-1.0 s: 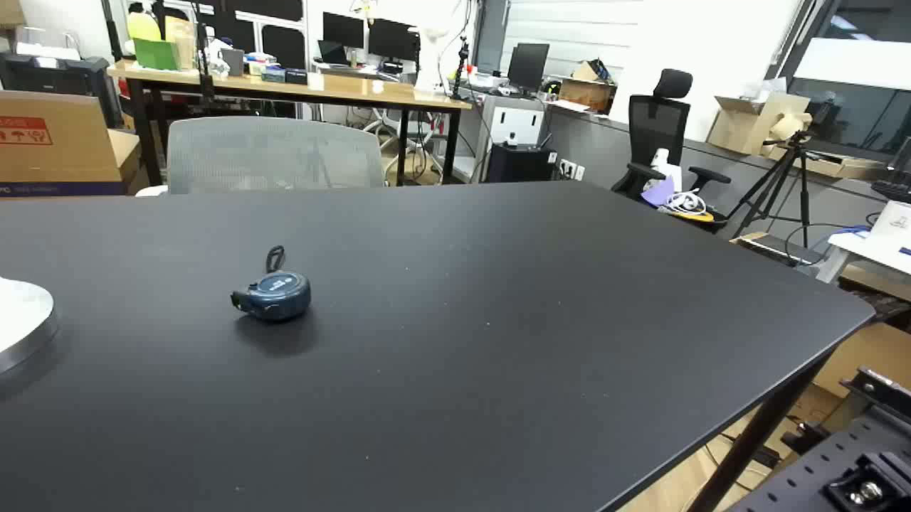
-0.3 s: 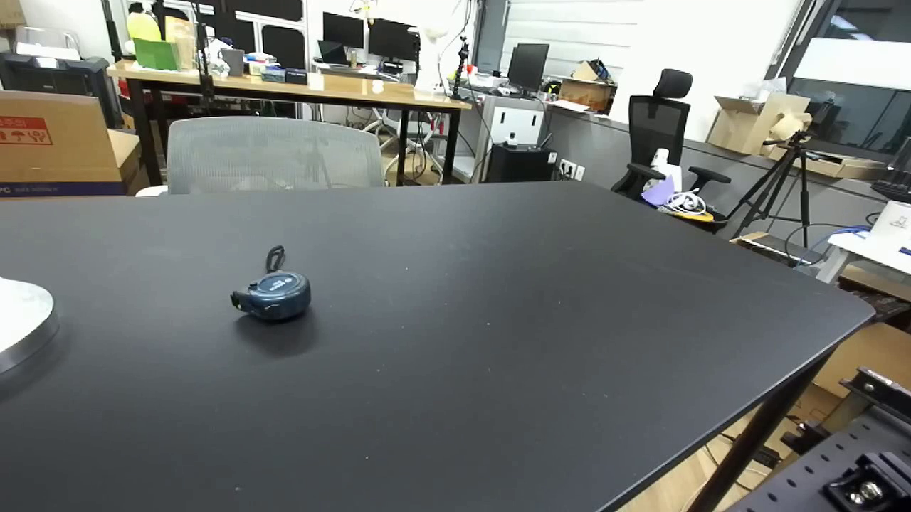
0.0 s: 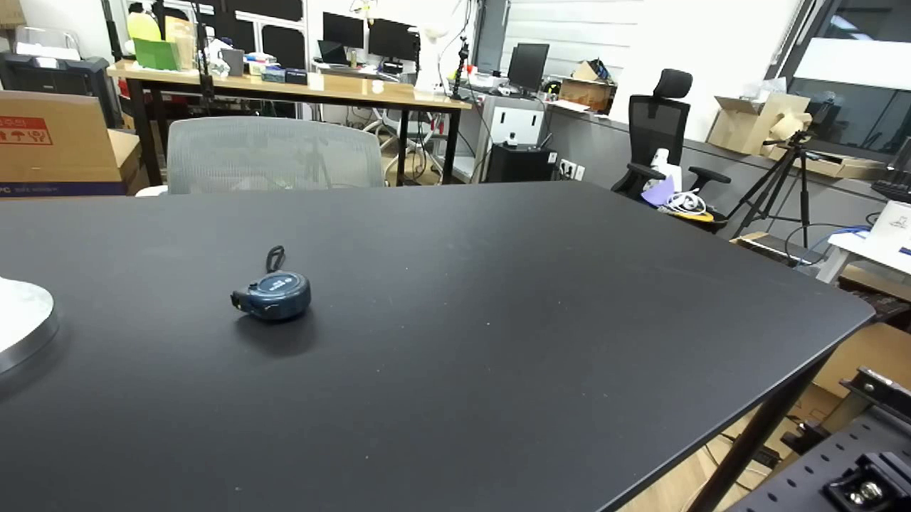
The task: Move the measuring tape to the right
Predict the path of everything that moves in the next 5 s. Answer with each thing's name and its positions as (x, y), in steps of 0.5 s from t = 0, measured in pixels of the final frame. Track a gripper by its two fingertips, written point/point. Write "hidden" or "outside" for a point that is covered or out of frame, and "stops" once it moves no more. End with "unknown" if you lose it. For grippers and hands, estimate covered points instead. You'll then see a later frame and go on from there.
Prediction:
black two-finger gripper: outside outside (333, 81)/(427, 74) (299, 121)/(394, 107) (230, 180)/(335, 161) (199, 220)/(307, 198) (207, 241)/(308, 218) (214, 262)/(309, 238) (215, 282)/(310, 257) (218, 295)/(311, 270) (231, 309)/(307, 284)

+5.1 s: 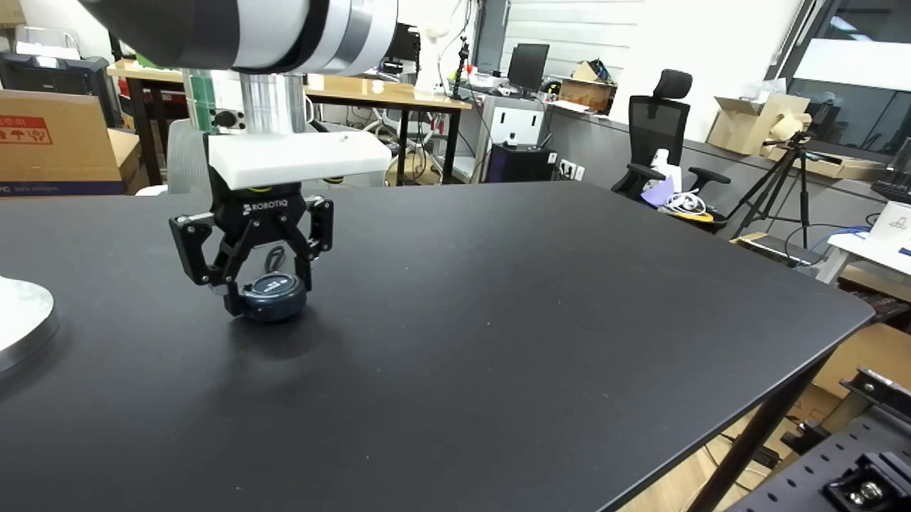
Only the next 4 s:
dark blue measuring tape: (272, 296) (271, 288) (319, 236) (382, 241) (434, 256) (451, 272) (460, 281) (463, 285) (467, 290)
black two-finger gripper: (235, 313)/(306, 289) (235, 305)/(303, 281) (287, 245)/(350, 234) (354, 248)/(411, 241) (408, 262)/(461, 256) (423, 278)/(476, 271) (421, 268)/(480, 262) (410, 244)/(478, 240) (399, 221)/(476, 219)

